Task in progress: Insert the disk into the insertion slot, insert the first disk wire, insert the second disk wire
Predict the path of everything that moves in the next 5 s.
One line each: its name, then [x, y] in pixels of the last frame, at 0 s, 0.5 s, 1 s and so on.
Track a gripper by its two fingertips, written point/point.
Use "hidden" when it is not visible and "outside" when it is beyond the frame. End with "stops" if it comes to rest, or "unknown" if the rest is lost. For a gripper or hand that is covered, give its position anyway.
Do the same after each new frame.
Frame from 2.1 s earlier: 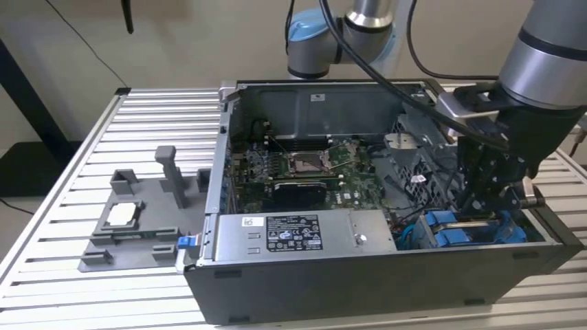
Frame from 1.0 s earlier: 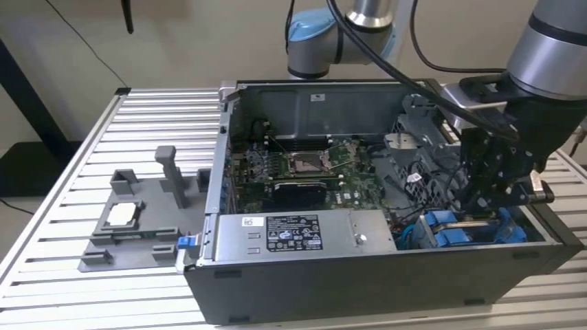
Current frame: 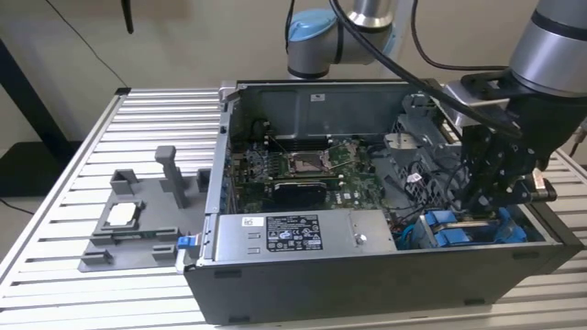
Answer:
black disk cable with white tag: [438, 183] [438, 182] [435, 181] [430, 180] [428, 178] [425, 177] [423, 177] [422, 175] stops
gripper: [467, 201]/[473, 210] [468, 196]/[474, 205] [465, 194]/[470, 202] [458, 193]/[463, 202] [455, 190]/[460, 199] [447, 188]/[452, 196] [443, 185]/[448, 194] [444, 181]/[449, 190] [445, 176]/[450, 185] [440, 173]/[444, 182] [436, 172]/[441, 180]

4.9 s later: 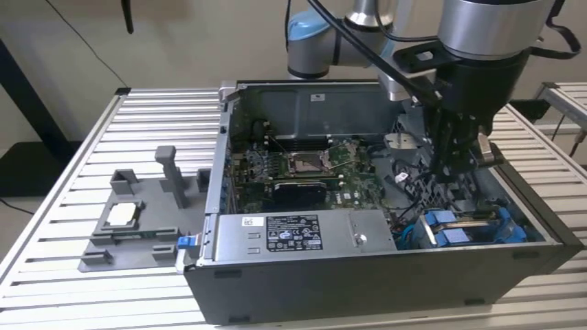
gripper: [436, 172]/[441, 180] [436, 172]/[441, 180] [437, 174]/[443, 183] [438, 176]/[443, 184] [437, 177]/[443, 186] [437, 179]/[443, 187] [439, 181]/[441, 185] [440, 183]/[442, 186] [442, 185]/[444, 189] [443, 188]/[445, 192] [447, 192]/[449, 195]

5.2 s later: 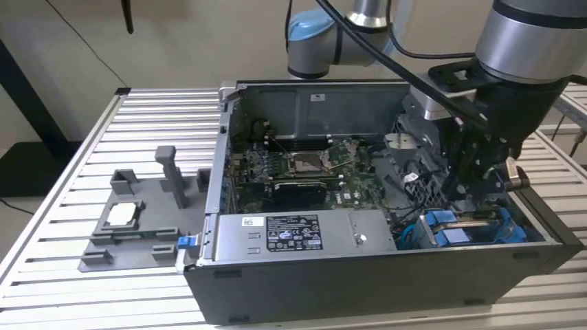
gripper: [449, 193]/[452, 197] [455, 198]/[458, 201] [461, 202]/[463, 206] stops

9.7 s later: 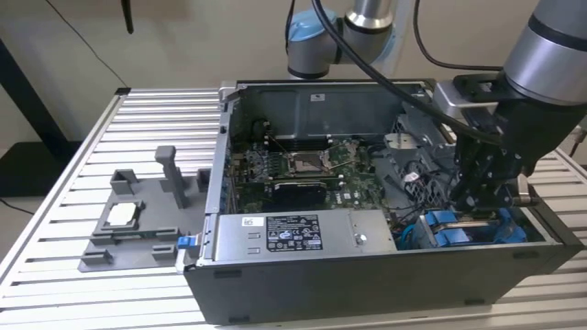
gripper: [456, 200]/[460, 209] [452, 198]/[456, 207] [450, 197]/[455, 206] [447, 197]/[452, 205] [446, 200]/[448, 204] [448, 201]/[450, 205] [453, 202]/[455, 205] [457, 204]/[459, 207] [462, 205]/[464, 209] stops

